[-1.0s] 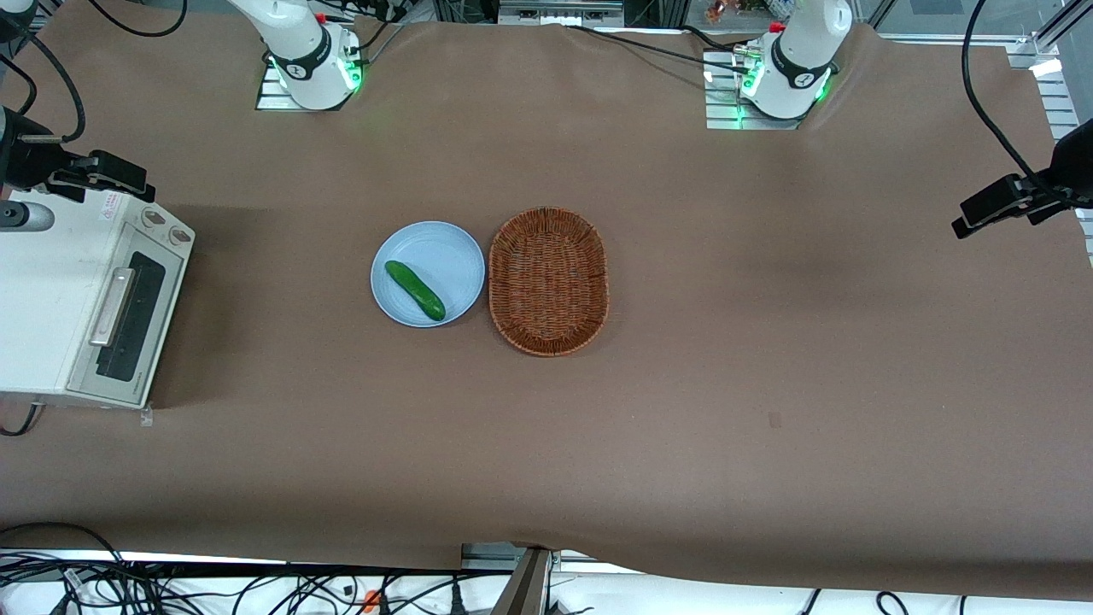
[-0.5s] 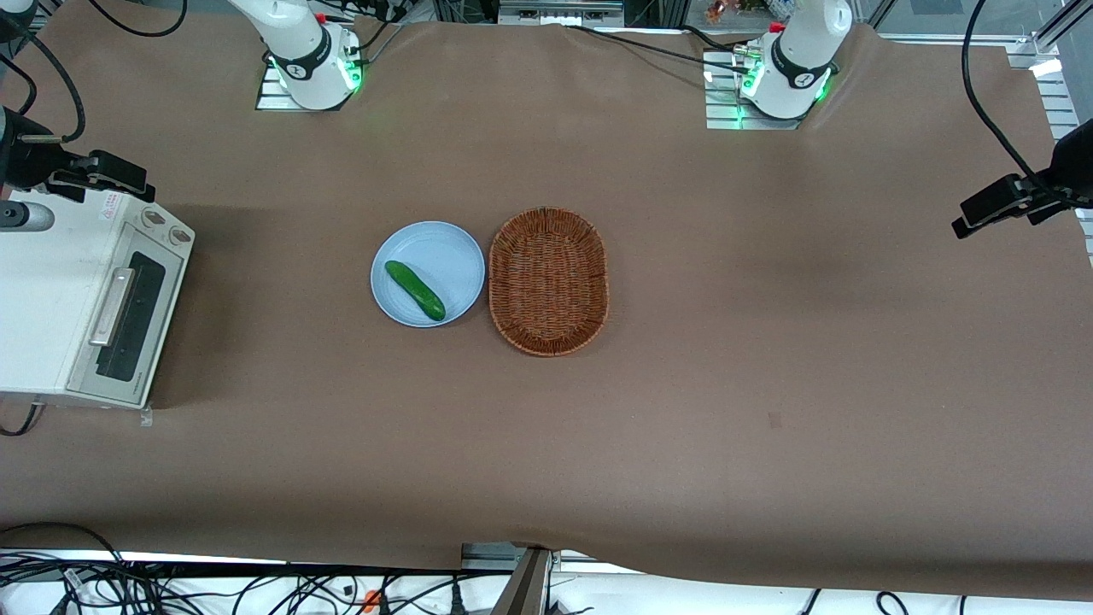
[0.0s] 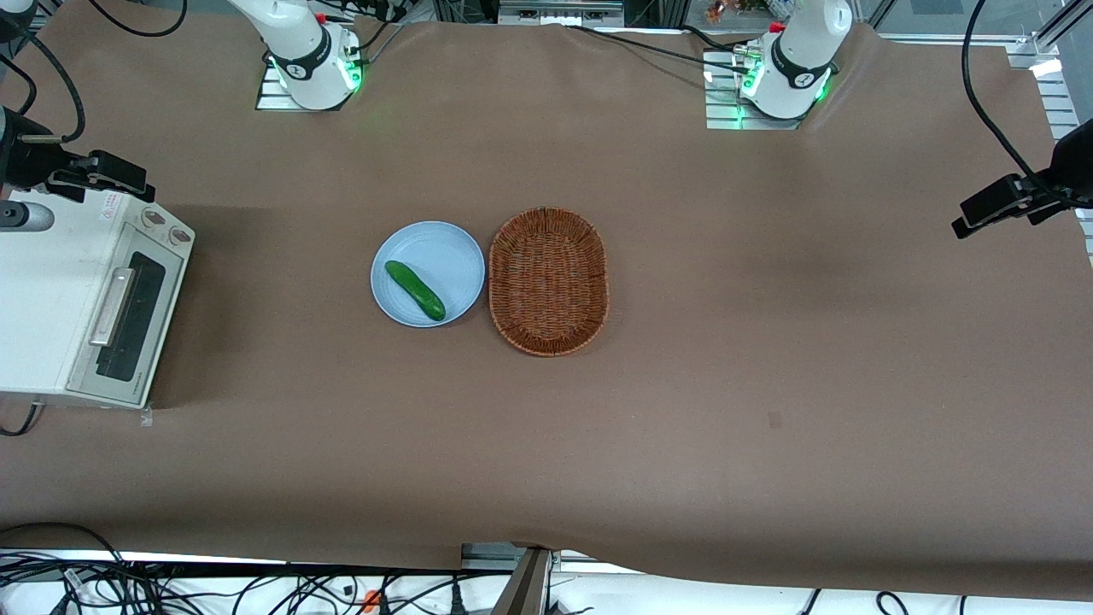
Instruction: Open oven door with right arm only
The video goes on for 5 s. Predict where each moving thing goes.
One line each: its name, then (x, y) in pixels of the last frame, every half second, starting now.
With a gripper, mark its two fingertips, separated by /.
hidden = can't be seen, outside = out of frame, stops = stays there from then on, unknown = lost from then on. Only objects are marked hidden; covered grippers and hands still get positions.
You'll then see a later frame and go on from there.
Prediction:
toaster oven door: (130, 318) (130, 318) (130, 318) (130, 318) (130, 318) (130, 318) (130, 318) (131, 318) (134, 318) (143, 318) (164, 320)
gripper: (87, 196)/(151, 196) (90, 201)/(154, 201) (121, 202)/(151, 202) (106, 201)/(107, 201) (113, 271)/(114, 271) (111, 307)/(111, 307) (108, 307)/(109, 307) (105, 310)/(106, 310) (110, 311)/(111, 311) (133, 314)/(134, 314) (174, 322)/(174, 322)

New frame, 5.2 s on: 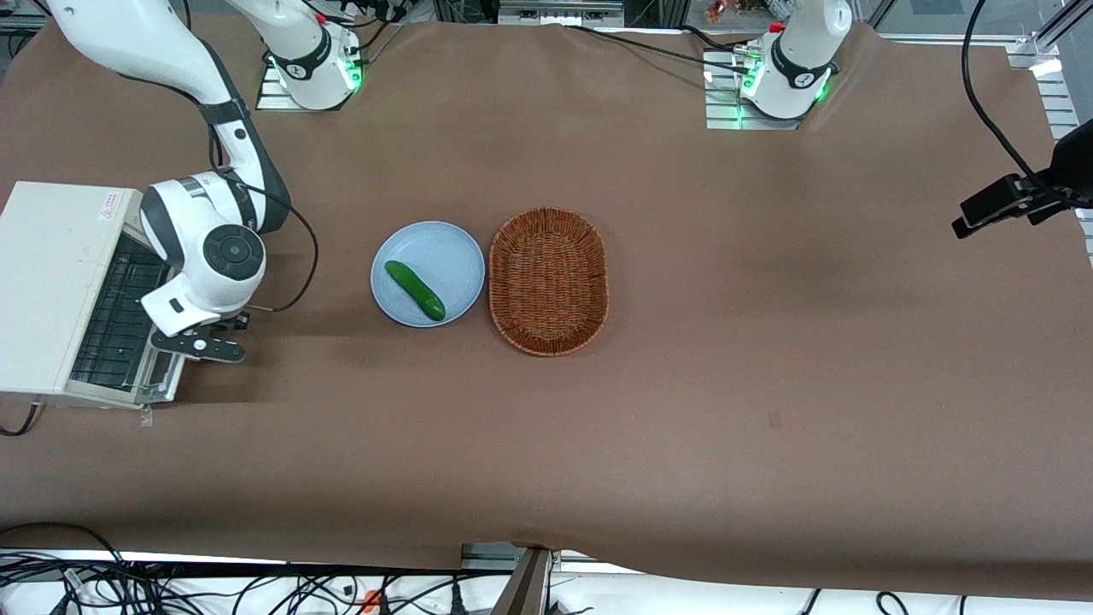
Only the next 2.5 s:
toaster oven door: (172, 321) (198, 329) (206, 334) stops
gripper: (198, 328)/(198, 328) (238, 341)/(238, 341) (255, 336)/(255, 337) (298, 330)/(301, 331) (252, 306)/(293, 318) (131, 252)/(195, 251)

